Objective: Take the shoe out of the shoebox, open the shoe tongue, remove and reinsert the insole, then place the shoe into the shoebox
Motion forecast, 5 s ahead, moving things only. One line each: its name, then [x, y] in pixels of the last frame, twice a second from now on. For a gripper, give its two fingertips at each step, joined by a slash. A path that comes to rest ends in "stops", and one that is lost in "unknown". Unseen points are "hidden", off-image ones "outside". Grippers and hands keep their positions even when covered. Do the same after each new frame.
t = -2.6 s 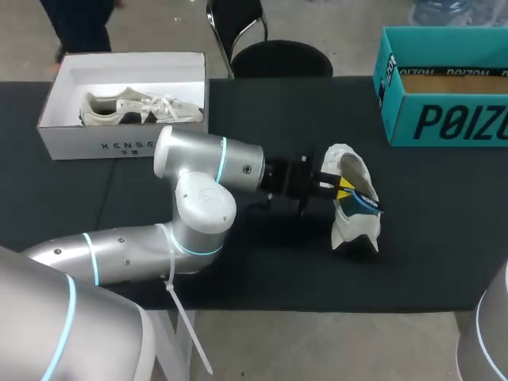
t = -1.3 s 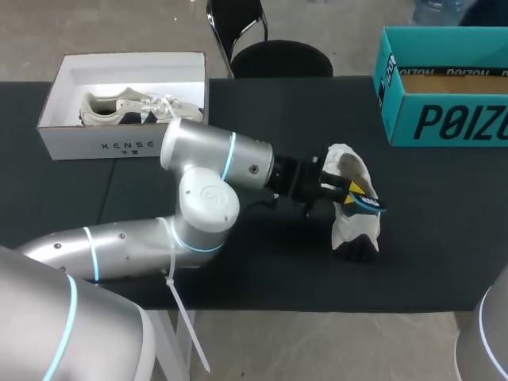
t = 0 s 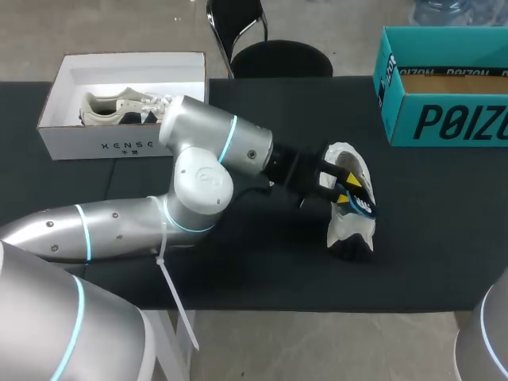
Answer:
black and blue insole: [356, 198] [356, 195] [355, 192] [355, 191] [355, 191] [355, 190] [355, 190] [354, 190] [353, 189] stops
robot's left gripper: [359, 189]/[355, 199] [351, 198]/[351, 199] [350, 197]/[349, 198] [356, 187]/[352, 196] [357, 191]/[352, 202] [355, 194]/[354, 196] [352, 192]/[351, 194] [357, 194]/[354, 199] [352, 198]/[351, 199] [355, 195]/[354, 197] [365, 181]/[345, 205]

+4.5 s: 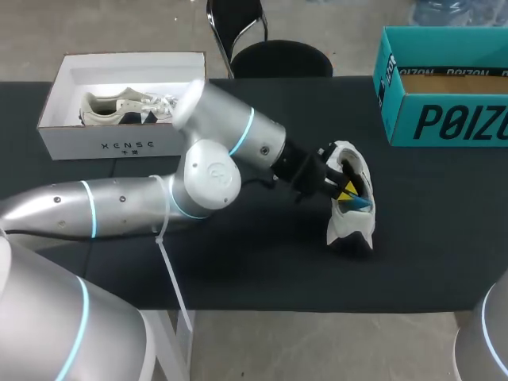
robot's left gripper: [355, 195]/[354, 197] [365, 181]/[345, 205] [363, 194]/[340, 210] [344, 199]/[343, 199] [344, 210]/[344, 210] [349, 216]/[349, 216] [355, 212]/[355, 212] [353, 215]/[353, 215] [350, 219]/[350, 219] [345, 188]/[345, 188] [355, 190]/[338, 190]

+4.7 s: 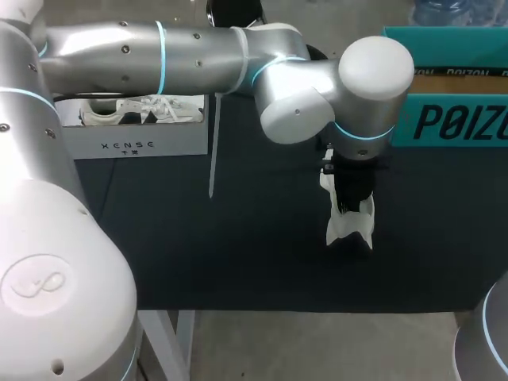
robot's left gripper: [345, 186]/[344, 186] [363, 190]/[334, 191] [370, 189]/[330, 191] [370, 166]/[330, 168] [358, 137]/[329, 140] [353, 156]/[352, 156] [356, 177]/[356, 177] [353, 143]/[353, 143] [347, 166]/[347, 166] [355, 179]/[354, 179] [346, 193]/[339, 198]

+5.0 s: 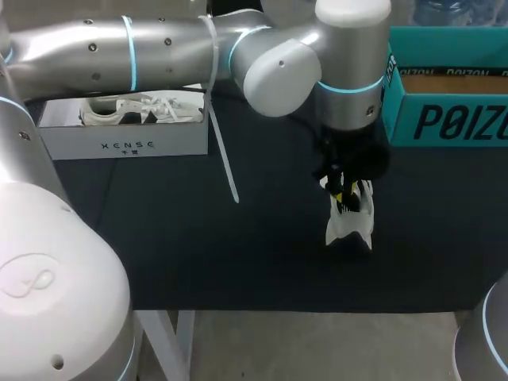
white sneaker with black logo: [349, 199] [349, 199] [349, 199] [349, 199] [349, 199] [349, 199] [349, 198] [344, 190] [343, 173] [319, 136] [282, 114]
black and blue insole: [350, 193] [350, 193] [350, 193] [350, 193] [350, 193] [350, 193] [350, 192] [346, 187] hidden [304, 113] [277, 108]
robot's left gripper: [346, 193]/[339, 198] [354, 184]/[328, 205] [356, 198]/[348, 226] [354, 202]/[350, 230] [356, 211]/[357, 239] [350, 217]/[352, 245] [351, 225]/[352, 237] [355, 229]/[355, 232] [346, 218]/[346, 220] [289, 157]/[286, 158] [239, 136]/[235, 137]

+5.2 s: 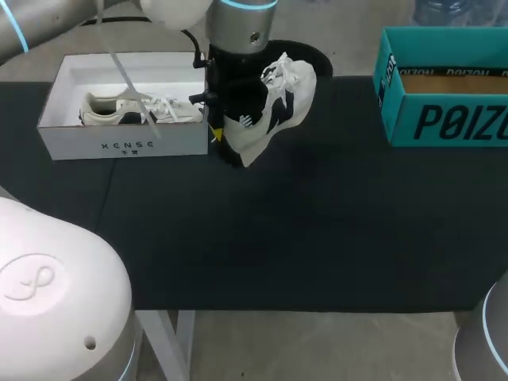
white sneaker with black logo: [265, 110] [253, 96] [252, 95] [222, 78] [174, 62] [154, 54] [156, 55] [150, 52] [121, 44] [119, 44] [121, 50]
black and blue insole: [260, 106] [248, 94] [246, 93] [214, 76] [163, 60] [144, 52] [146, 52] [141, 50] [110, 40] [109, 41] [113, 48]
robot's left gripper: [223, 136]/[219, 137] [210, 126]/[207, 127] [210, 126]/[207, 128] [167, 94]/[162, 94] [102, 71]/[98, 71] [92, 60]/[88, 59] [92, 59]/[88, 59] [87, 56]/[83, 56] [55, 37]/[51, 36] [55, 25]/[52, 24] [64, 41]/[61, 40]

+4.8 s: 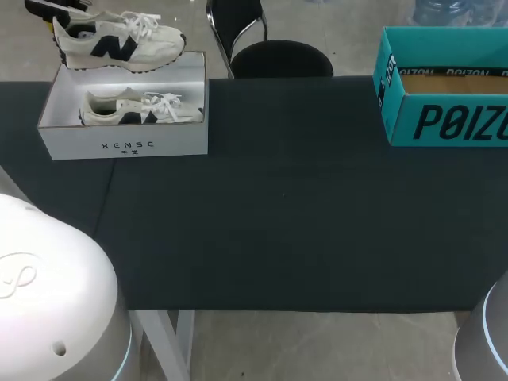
white sneaker with black logo: [118, 44] [127, 60] [135, 69] [141, 79] [144, 82] stops
black and blue insole: [109, 42] [118, 58] [127, 68] [134, 78] [137, 82] stops
robot's left gripper: [58, 32]/[55, 30] [69, 49]/[66, 48] [80, 61]/[77, 60] [87, 71]/[84, 70] [92, 80]/[89, 79] [100, 75]/[80, 69] [100, 52]/[66, 51] [95, 44]/[58, 44] [90, 69]/[53, 69] [90, 88]/[52, 89] [95, 95]/[60, 96]

